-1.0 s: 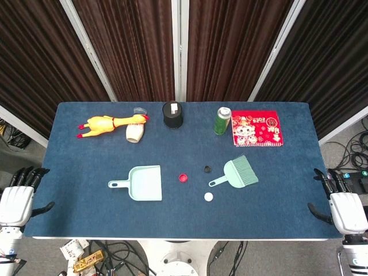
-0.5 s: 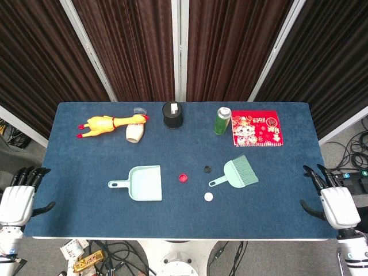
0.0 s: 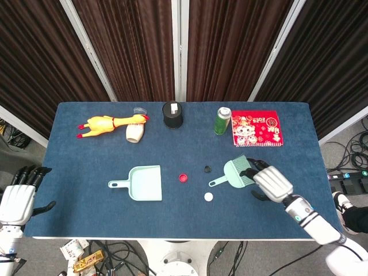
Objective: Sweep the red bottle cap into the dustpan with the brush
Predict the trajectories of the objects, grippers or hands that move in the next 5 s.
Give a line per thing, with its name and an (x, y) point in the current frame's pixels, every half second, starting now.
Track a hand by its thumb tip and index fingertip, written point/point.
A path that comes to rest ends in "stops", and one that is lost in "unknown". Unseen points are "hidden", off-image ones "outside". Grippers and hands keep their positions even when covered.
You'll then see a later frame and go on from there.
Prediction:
mint green hand brush: (237, 173) (237, 173) (237, 173) (237, 173) (240, 170) (245, 161) (251, 154) (251, 156) (249, 158) (245, 162) (226, 170)
left robot hand: (55, 202)/(51, 169) (55, 201)/(51, 168) (55, 201)/(51, 168) (56, 201)/(52, 168) (63, 199)/(61, 167) (81, 192)/(85, 165) (104, 193)/(110, 169) (117, 197)/(121, 175) (119, 192)/(122, 175) (119, 192)/(123, 176) (124, 190)/(128, 174)
right robot hand: (252, 192)/(240, 174) (218, 181)/(210, 171) (215, 179)/(207, 170) (216, 179)/(209, 171) (221, 175)/(214, 167) (232, 166)/(226, 155) (240, 158)/(234, 146) (239, 160)/(234, 148) (238, 162)/(233, 150) (234, 166)/(228, 154) (213, 174)/(208, 163)

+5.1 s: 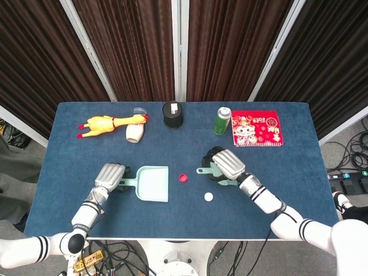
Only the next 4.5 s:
mint green dustpan: (148, 183) (155, 184) (162, 185) (165, 185) (168, 185) (172, 185) (176, 185) stops
mint green hand brush: (221, 171) (201, 178) (184, 182) (188, 187) (206, 193) (198, 192) (185, 185) (196, 177) (228, 173) (237, 175)
red bottle cap: (183, 178) hidden hidden hidden (183, 186) (185, 187) hidden hidden (181, 183) (181, 183)
white bottle cap: (209, 197) (209, 197) hidden hidden hidden hidden hidden hidden (182, 192) (182, 192)
left robot hand: (125, 189)/(129, 174) (132, 188)/(138, 173) (139, 187)/(145, 172) (143, 187)/(149, 172) (146, 186)/(152, 171) (149, 187)/(157, 171) (153, 186)/(160, 171) (155, 185)/(163, 166) (145, 176)/(151, 150) (129, 167)/(132, 137)
right robot hand: (208, 176)/(203, 164) (190, 183)/(184, 172) (173, 187)/(168, 177) (177, 191)/(173, 182) (195, 196)/(191, 186) (187, 196)/(184, 185) (175, 188)/(172, 179) (185, 181)/(183, 170) (217, 178)/(211, 167) (228, 183)/(219, 172)

